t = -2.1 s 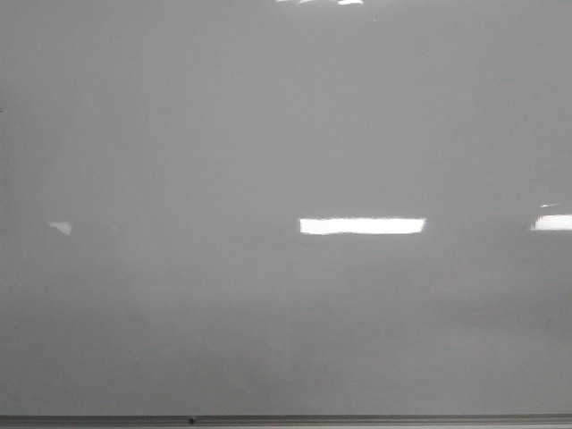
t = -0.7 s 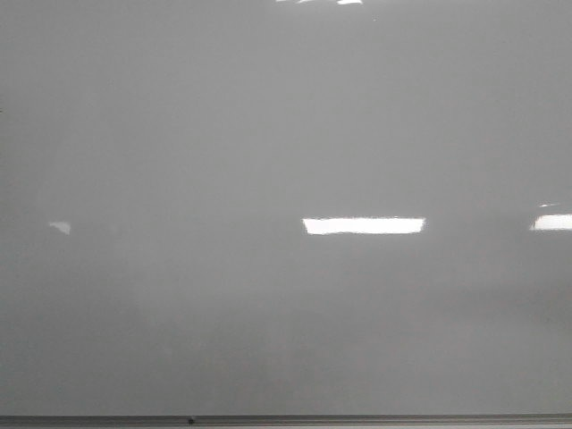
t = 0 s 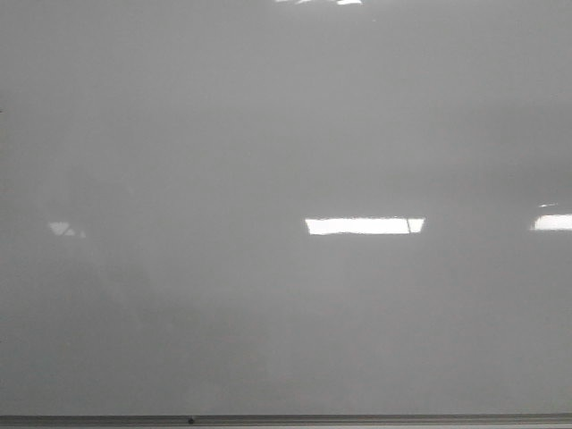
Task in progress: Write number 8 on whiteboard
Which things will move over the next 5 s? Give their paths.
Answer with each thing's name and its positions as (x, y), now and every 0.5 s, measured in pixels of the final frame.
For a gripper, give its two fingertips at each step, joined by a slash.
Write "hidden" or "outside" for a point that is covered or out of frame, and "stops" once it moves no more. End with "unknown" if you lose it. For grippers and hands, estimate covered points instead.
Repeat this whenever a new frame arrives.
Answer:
marker with taped red magnet: hidden hidden hidden hidden hidden hidden hidden hidden (199, 102) (202, 98) (251, 95)
robot's left gripper: outside outside outside outside/(12, 181) outside/(19, 198) outside (34, 179)/(41, 183) (158, 189)/(151, 200) (184, 187)/(176, 199) (190, 184)/(182, 196) (171, 151)/(160, 193)
robot's right gripper: outside outside outside outside outside outside outside outside/(564, 3) (227, 26)/(275, 52) (211, 83)/(230, 87) (266, 86)/(281, 89)

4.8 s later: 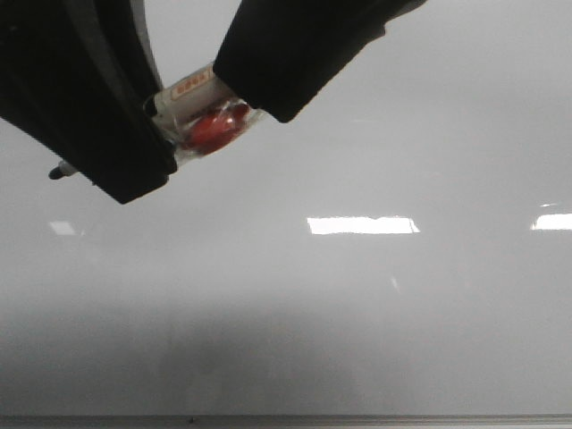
marker with taped red magnet: (206, 93) (314, 98) (291, 100) (278, 146) (284, 170) (299, 153) (313, 135) (242, 99) (187, 33) (56, 18) (59, 18)
robot's left gripper: (201, 167)/(187, 196) (1, 131)/(1, 142) outside outside outside outside outside outside outside (88, 32)/(66, 77) (79, 50)/(70, 68)
robot's right gripper: (213, 81)/(231, 85) (327, 89)/(341, 88) (296, 81)/(313, 79) (267, 150)/(282, 148) (346, 252)/(361, 248) (255, 256)/(272, 252) (325, 136)/(340, 136) (233, 76)/(250, 75) (195, 42)/(202, 30) (53, 22)/(67, 4) (62, 24)/(74, 7)

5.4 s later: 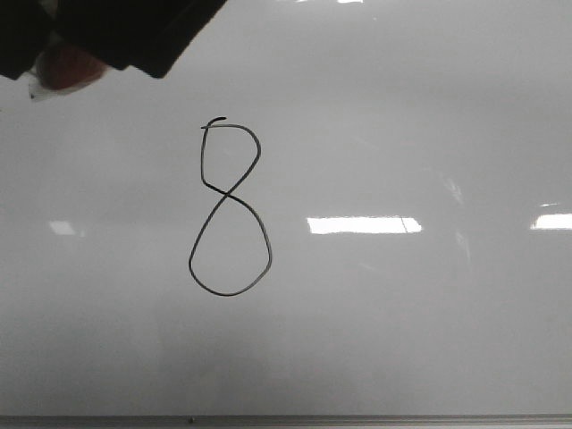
marker with taped red magnet: (61, 18) (26, 21) hidden hidden hidden hidden hidden hidden (1, 162) stops
robot's left gripper: (77, 52)/(70, 67) (31, 84)/(37, 89) outside outside outside outside outside (1, 180)/(12, 178) (8, 186)/(19, 185) outside/(28, 182) outside
robot's right gripper: (47, 25)/outside outside outside outside stops

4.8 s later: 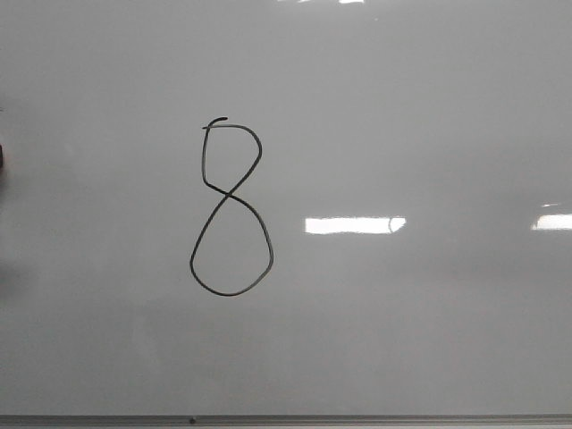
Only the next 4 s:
robot's left gripper: outside/(25, 169) outside outside outside outside outside stops

